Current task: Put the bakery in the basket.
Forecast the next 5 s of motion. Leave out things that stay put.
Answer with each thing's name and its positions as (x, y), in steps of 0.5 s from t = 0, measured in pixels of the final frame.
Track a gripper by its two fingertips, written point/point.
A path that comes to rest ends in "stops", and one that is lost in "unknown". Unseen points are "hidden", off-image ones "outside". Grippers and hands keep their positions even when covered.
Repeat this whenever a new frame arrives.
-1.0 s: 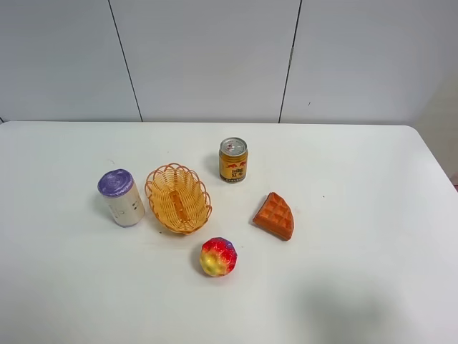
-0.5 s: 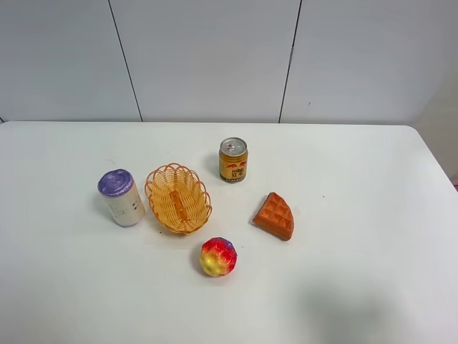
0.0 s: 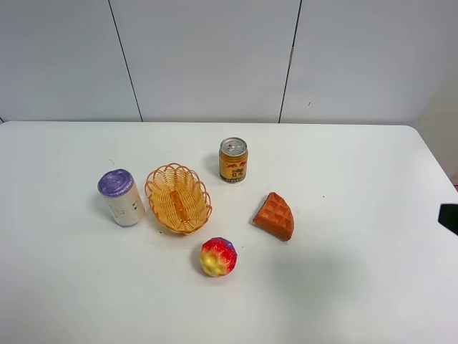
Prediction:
brown waffle wedge: (275, 216) (275, 216) (275, 216) (275, 216) (275, 216) (275, 217) (273, 208) (247, 172) (204, 168) (188, 180) (183, 186)
black robot gripper: outside (384, 193)/(440, 189) (268, 203)/(320, 200) (252, 212)/(304, 210) (256, 206)/(308, 209) (256, 215)/(302, 218) (253, 211)/(290, 210) (226, 175)/(264, 171) (181, 175)/(220, 168) (165, 187)/(203, 180) (161, 191)/(200, 183)

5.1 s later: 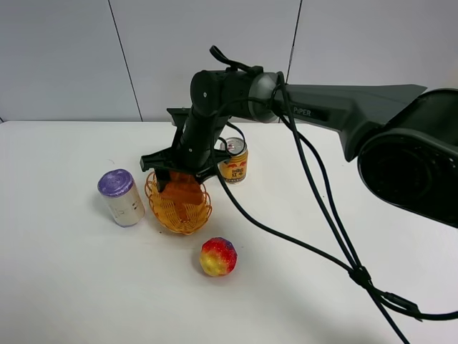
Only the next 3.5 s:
black robot gripper: (160, 191)/(199, 183) (157, 192)/(199, 185) (161, 144)/(211, 134) outside outside outside outside outside

